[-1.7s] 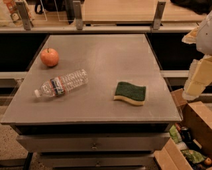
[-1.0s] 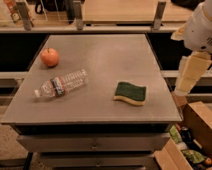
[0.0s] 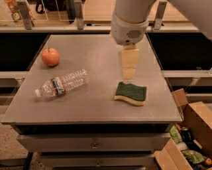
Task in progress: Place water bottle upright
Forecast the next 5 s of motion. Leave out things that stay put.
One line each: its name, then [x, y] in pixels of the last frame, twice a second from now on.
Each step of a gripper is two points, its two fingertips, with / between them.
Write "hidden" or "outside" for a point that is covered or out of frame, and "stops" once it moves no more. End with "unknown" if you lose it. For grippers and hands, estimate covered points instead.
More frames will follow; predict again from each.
clear plastic water bottle: [63, 84] [63, 84] [63, 84] [63, 84] [63, 84] [63, 84] [63, 84] [63, 84] [62, 80] [61, 74] [61, 68]
robot gripper with yellow fingers: [128, 82]/[112, 36] [113, 89]/[95, 48] [99, 93]/[82, 54] [86, 96]/[70, 58] [76, 97]/[62, 61] [73, 98]/[59, 64] [72, 98]/[60, 67] [73, 98]/[62, 69] [73, 93]/[64, 68] [71, 86]/[66, 66] [70, 79]/[67, 64]

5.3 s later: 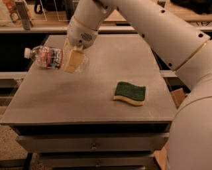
clear plastic water bottle: [58, 59] [53, 60] [53, 64] [53, 63] [52, 62] [50, 61] [47, 61] [46, 65] [46, 68] [46, 72] [45, 72]
robot gripper with yellow fingers: [67, 71]/[65, 56] [63, 74]/[61, 58] [63, 79]/[60, 64] [58, 78]/[57, 62] [52, 76]/[54, 60] [50, 76]/[52, 60] [47, 76]/[50, 60] [45, 80]/[48, 64] [43, 84]/[46, 68] [42, 87]/[45, 71] [41, 91]/[44, 71]

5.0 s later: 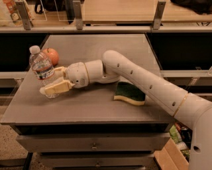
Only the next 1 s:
robot gripper with yellow fingers: [41, 91]/[44, 71] [46, 99]/[44, 63] [50, 100]/[45, 59]

